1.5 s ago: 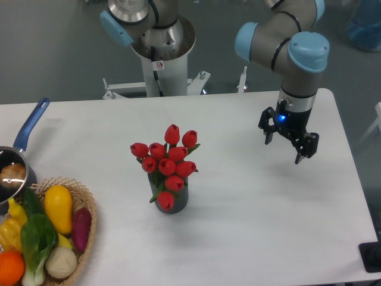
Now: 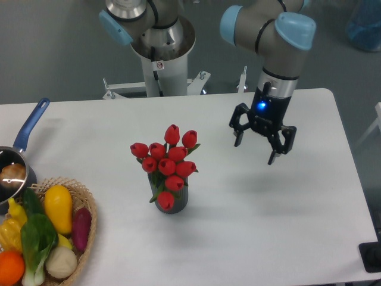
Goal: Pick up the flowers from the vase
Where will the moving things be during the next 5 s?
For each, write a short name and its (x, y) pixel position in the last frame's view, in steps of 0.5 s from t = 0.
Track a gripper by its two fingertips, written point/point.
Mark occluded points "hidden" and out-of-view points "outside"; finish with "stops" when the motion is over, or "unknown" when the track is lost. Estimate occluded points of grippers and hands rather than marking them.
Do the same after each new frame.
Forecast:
red tulip bouquet: (167, 167) (167, 167) (164, 167) (163, 173) (170, 176) (182, 172) (161, 161) (158, 155) (170, 141) (183, 120) (218, 95)
gripper: (270, 162)/(239, 146) (226, 168)/(197, 148) (198, 175)/(170, 153) (186, 180)/(163, 159) (179, 169)/(178, 168) (182, 162)/(182, 162) (170, 154)/(170, 154) (171, 149)/(171, 149) (182, 138)/(182, 138) (189, 120)/(189, 120) (211, 99)/(211, 99)

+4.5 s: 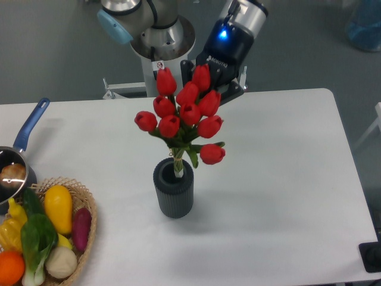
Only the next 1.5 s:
red tulip bouquet: (183, 120) (218, 95) (278, 95) (303, 115)
gripper: (189, 120)/(189, 120) (211, 99)/(211, 99) (271, 90)/(271, 90) (303, 115)/(303, 115)

